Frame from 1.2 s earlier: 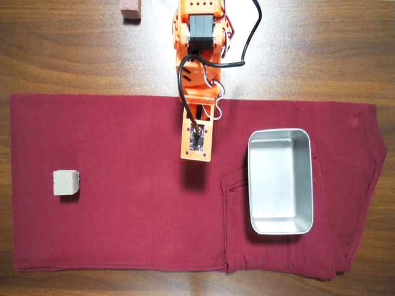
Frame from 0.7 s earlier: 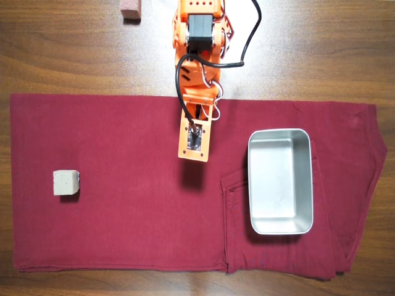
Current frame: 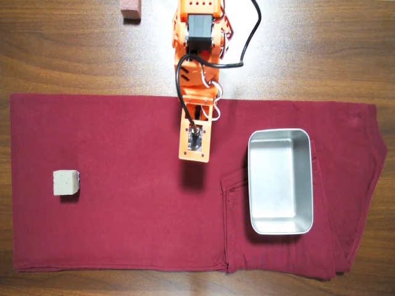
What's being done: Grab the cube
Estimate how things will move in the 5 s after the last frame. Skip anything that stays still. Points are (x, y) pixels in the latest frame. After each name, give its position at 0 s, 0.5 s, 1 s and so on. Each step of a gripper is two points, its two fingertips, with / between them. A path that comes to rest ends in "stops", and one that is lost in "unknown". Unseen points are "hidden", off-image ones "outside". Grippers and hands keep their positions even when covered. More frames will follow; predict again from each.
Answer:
beige cube: (66, 183) (66, 183) (66, 183) (66, 183) (66, 181) (68, 176) hidden hidden hidden (272, 192) (272, 192)
orange gripper: (191, 139)/(196, 139) (104, 178)/(128, 202) (88, 175)/(109, 205) (72, 172)/(90, 209) (60, 169)/(75, 208) (62, 165)/(77, 186) (162, 220)/(188, 224) (273, 184)/(299, 181) (246, 212)/(273, 208) (207, 206)/(218, 206) (193, 146)/(198, 147)

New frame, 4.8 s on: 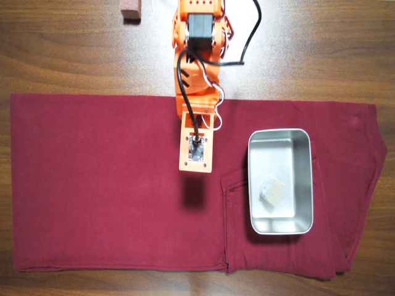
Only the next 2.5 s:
orange gripper: (194, 152)/(199, 152) (191, 138)/(196, 138) stops

